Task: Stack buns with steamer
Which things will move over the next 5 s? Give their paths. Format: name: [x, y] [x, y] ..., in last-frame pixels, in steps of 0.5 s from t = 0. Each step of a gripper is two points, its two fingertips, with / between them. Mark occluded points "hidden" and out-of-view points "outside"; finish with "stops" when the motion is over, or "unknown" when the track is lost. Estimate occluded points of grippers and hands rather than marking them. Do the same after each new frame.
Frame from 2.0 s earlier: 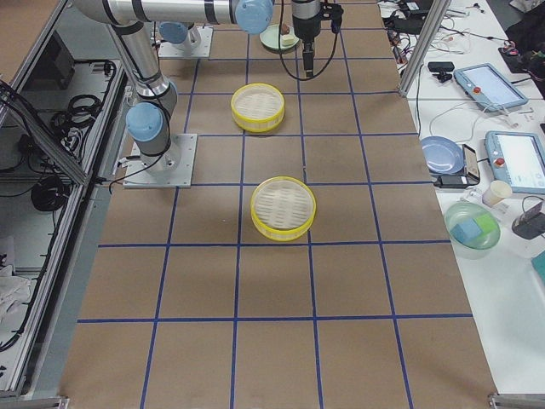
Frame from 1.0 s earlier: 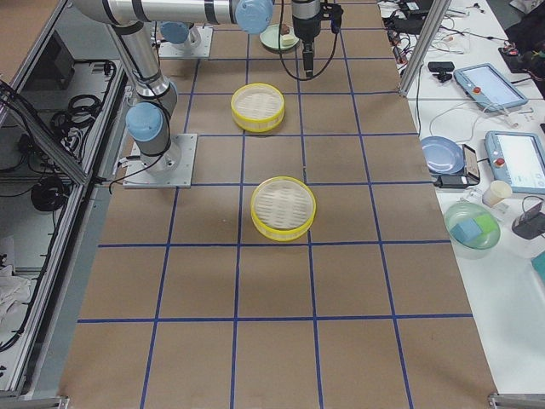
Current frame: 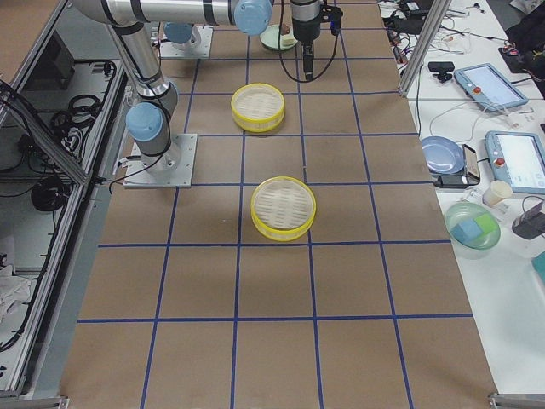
yellow steamer tray: [283, 208] [283, 208] [283, 208] [283, 208] [282, 210] [281, 212] [278, 214] [279, 201] [279, 178] [279, 152] [279, 125]
white bun: [289, 40] [289, 40] [289, 40] [289, 40] [291, 38] [293, 36] [300, 31] [292, 50] [278, 71] hidden hidden
robot's left gripper: outside/[292, 6] [290, 17]/[293, 28] [288, 28]/[290, 37] [287, 31]/[288, 40] [286, 34]/[288, 41] [289, 34]/[290, 35] [300, 27]/[300, 29] [293, 49]/[293, 50] [274, 75]/[275, 76] [265, 82]/[265, 83] [264, 77]/[266, 85]
robot's right gripper: [309, 60]/[309, 78] [309, 64]/[309, 82] [301, 102]/[304, 123] [283, 171]/[285, 196] [278, 220]/[278, 240] [279, 231]/[279, 244] [279, 238]/[279, 240] [281, 233]/[281, 235] [284, 211]/[284, 214] [282, 172]/[282, 174] [278, 143]/[278, 145]

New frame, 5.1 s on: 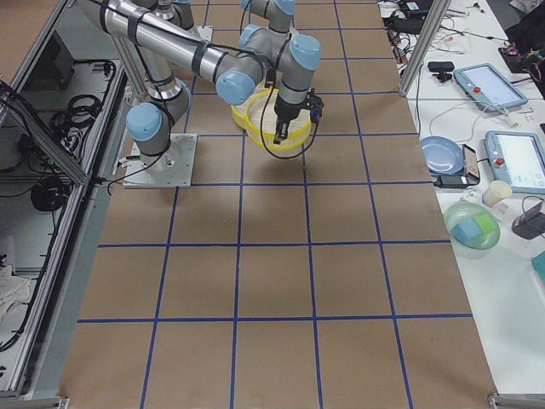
yellow steamer tray: [278, 122] [276, 119] [274, 115] [272, 111] [267, 100] [262, 94] [255, 92] stops
robot's left gripper: [265, 76]/[267, 85] [264, 74]/[267, 85] [263, 72]/[266, 84] [287, 35]/[291, 48] outside/[302, 10] outside/[298, 11] [297, 15]/[293, 24] [296, 20]/[291, 29] [291, 21]/[287, 29] [289, 20]/[285, 28] [286, 23]/[283, 29]
robot's right gripper: [277, 141]/[276, 143] [269, 135]/[269, 137] [269, 134]/[269, 136] [267, 125]/[267, 127] [263, 110]/[262, 111] [259, 110]/[259, 111] [258, 108]/[258, 109] [260, 110]/[261, 112] stops

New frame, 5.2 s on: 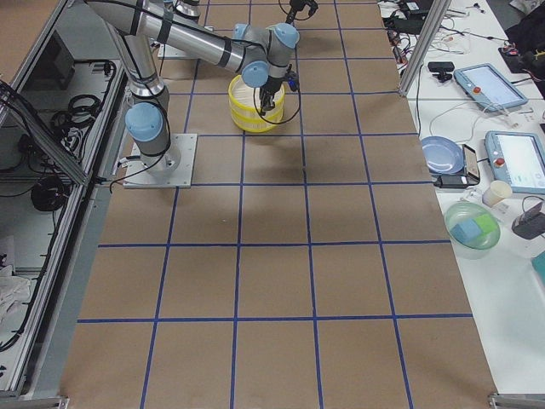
brown bun: hidden hidden hidden hidden hidden [288, 46] [270, 63] [266, 74] [265, 84] [265, 91] [265, 91]
robot's left gripper: [285, 25]/[283, 29] [287, 23]/[286, 24] [292, 14]/[292, 15] [298, 12]/[298, 13] [300, 22]/[300, 23] [290, 40]/[290, 41] [270, 61]/[270, 61] [263, 66]/[263, 66] [268, 53]/[268, 62] [291, 16]/[292, 27] outside
robot's right gripper: [261, 113]/[262, 114] [261, 113]/[262, 114] [264, 102]/[268, 114] [285, 63]/[290, 79] [302, 45]/[302, 62] [305, 45]/[302, 62] stops

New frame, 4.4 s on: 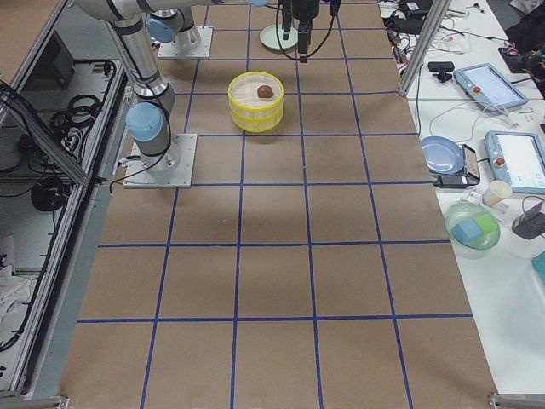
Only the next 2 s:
robot's left gripper: [284, 29]/[285, 39] outside/[301, 1] outside outside outside

